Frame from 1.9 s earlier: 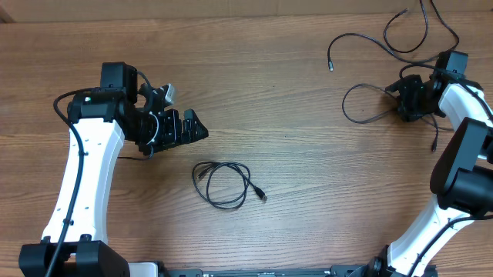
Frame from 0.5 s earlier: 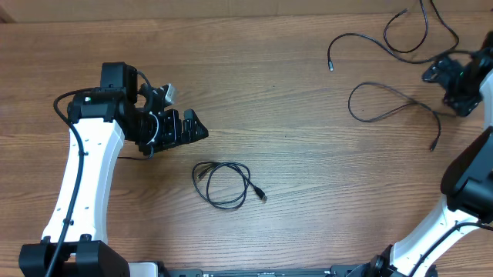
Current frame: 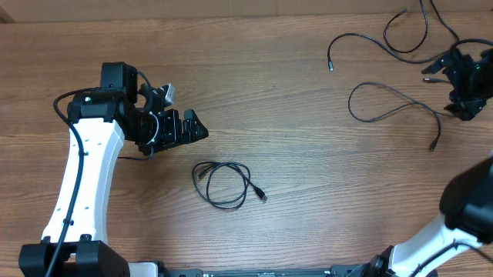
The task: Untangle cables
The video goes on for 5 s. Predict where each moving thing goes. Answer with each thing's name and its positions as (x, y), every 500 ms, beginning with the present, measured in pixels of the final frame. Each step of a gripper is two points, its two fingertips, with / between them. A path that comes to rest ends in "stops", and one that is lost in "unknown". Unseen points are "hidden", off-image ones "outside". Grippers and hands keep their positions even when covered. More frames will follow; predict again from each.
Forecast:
robot's left gripper: (176, 143)/(207, 133) (176, 143)/(207, 133) (176, 143)/(207, 133) (176, 143)/(207, 133) (176, 138)/(207, 129) (181, 149)/(210, 133) (189, 165)/(213, 154) (155, 184)/(193, 173) (154, 192)/(192, 178) (161, 212)/(198, 199) (173, 214)/(205, 201)
robot's right gripper: (422, 75)/(445, 107) (357, 76)/(389, 98) (295, 106)/(332, 113) (269, 147)/(306, 146) (266, 142)/(302, 143) (263, 137)/(299, 137) (261, 134)/(297, 134) stops

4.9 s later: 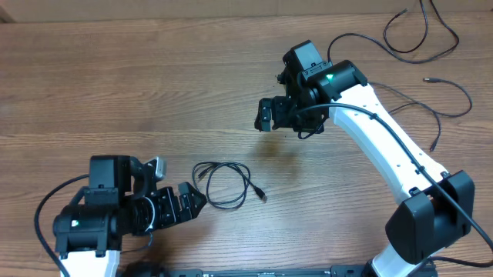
black USB cable (initially coiled): (226, 183) (226, 183) (226, 183) (226, 183) (227, 182) (229, 181) (227, 179) (229, 144) (235, 145) (232, 161) (205, 171)
robot's left gripper: (172, 212)/(205, 200) (162, 197)/(195, 180) (169, 200)/(195, 185) (180, 193)/(198, 186) (188, 185)/(201, 180) (197, 180)/(202, 179) (197, 175)/(197, 175) (213, 137)/(213, 137) (223, 121)/(223, 121) (171, 156)/(171, 156) (149, 161)/(149, 161)
robot's right gripper: (260, 131)/(296, 131) (260, 131)/(295, 131) (260, 133)/(296, 133) (260, 133)/(296, 133) (261, 133)/(296, 133) (261, 134)/(297, 135) (262, 137)/(297, 137) (241, 148)/(276, 142) (243, 146)/(277, 140) (272, 134)/(311, 132) (290, 128)/(330, 129)

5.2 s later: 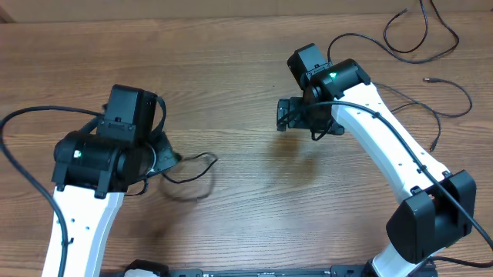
black USB cable (initially coiled): (188, 174) (187, 185) (190, 195) (191, 194) (192, 190) (192, 183) (194, 175) (195, 169) (196, 164) stops
robot's left gripper: (158, 159)/(158, 158) (173, 170)/(174, 170) (175, 179)/(175, 179) (175, 177)/(175, 177) (177, 171)/(177, 171) (179, 149)/(180, 149) (197, 128)/(198, 128) (192, 135)/(224, 126) (173, 127)/(211, 114) (149, 130)/(189, 114) (138, 137)/(181, 120)
robot's right gripper: (284, 132)/(323, 132) (283, 142)/(322, 142) (284, 143)/(323, 143) (283, 140)/(322, 140) (283, 139)/(322, 139) (282, 137)/(321, 137) (276, 127)/(314, 127) (275, 126)/(313, 127) (274, 127)/(311, 128) (265, 126)/(302, 128) (262, 126)/(298, 128)

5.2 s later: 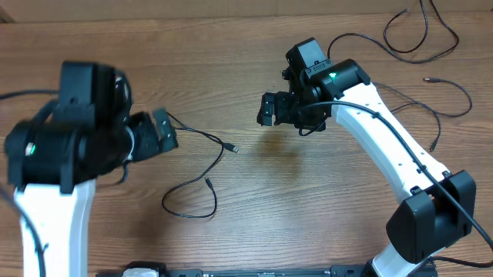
black USB cable (initially coiled): (196, 163) (196, 163) (196, 163) (196, 163) (196, 163) (196, 163) (196, 163) (196, 163) (196, 163) (191, 164) (206, 142)
robot's left gripper: (128, 151)/(174, 134) (129, 189)/(173, 171) (133, 175)/(174, 154) (122, 175)/(162, 151) (95, 187)/(130, 154) (102, 188)/(135, 154) (105, 187)/(138, 154) stops
robot's right gripper: (262, 126)/(298, 128) (263, 127)/(299, 129) (250, 135)/(286, 135) (239, 144)/(276, 139) (227, 146)/(264, 140) (221, 141)/(258, 138) (225, 150)/(260, 148) (202, 147)/(230, 129) (187, 155)/(209, 129) (200, 148)/(205, 143) (202, 99)/(202, 99)

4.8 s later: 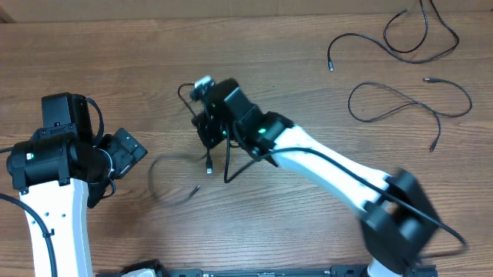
black USB cable (initially coiled): (186, 148) (245, 130) (327, 135) (375, 141) (361, 142) (340, 144) (351, 161) (362, 176) (365, 179) (367, 178) (380, 162)
robot's right gripper: (198, 124)/(198, 124) (247, 70)/(247, 70) (352, 90)/(352, 90) (409, 103)/(409, 103) (363, 108)/(363, 108) (360, 111)/(360, 111) (377, 125)/(382, 128) (419, 133)/(431, 144) (402, 134)/(432, 161) (404, 153)/(433, 178) (429, 157)/(429, 157)

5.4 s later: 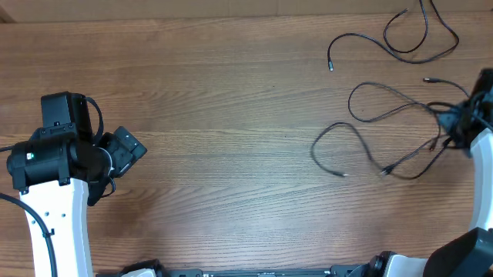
black USB cable (initially coiled): (389, 151) (406, 155) (412, 157) (418, 158) (418, 163) (420, 171) stops
robot's left gripper: (105, 185)/(138, 151) (105, 185)/(138, 151) (105, 185)/(138, 151) (105, 185)/(138, 151) (105, 184)/(138, 151) (105, 184)/(138, 151) (105, 184)/(138, 151) (107, 184)/(140, 150) (150, 179)/(187, 161) (196, 184)/(236, 182) (188, 181)/(231, 172)
robot's right gripper: (458, 133)/(458, 133) (471, 125)/(488, 139) (404, 109)/(426, 135) (349, 130)/(365, 141) (352, 148)/(353, 149) (363, 156)/(363, 156) (352, 154)/(378, 164) (342, 129)/(362, 139) (338, 80)/(367, 98) (355, 89)/(389, 106) (401, 98)/(435, 122)

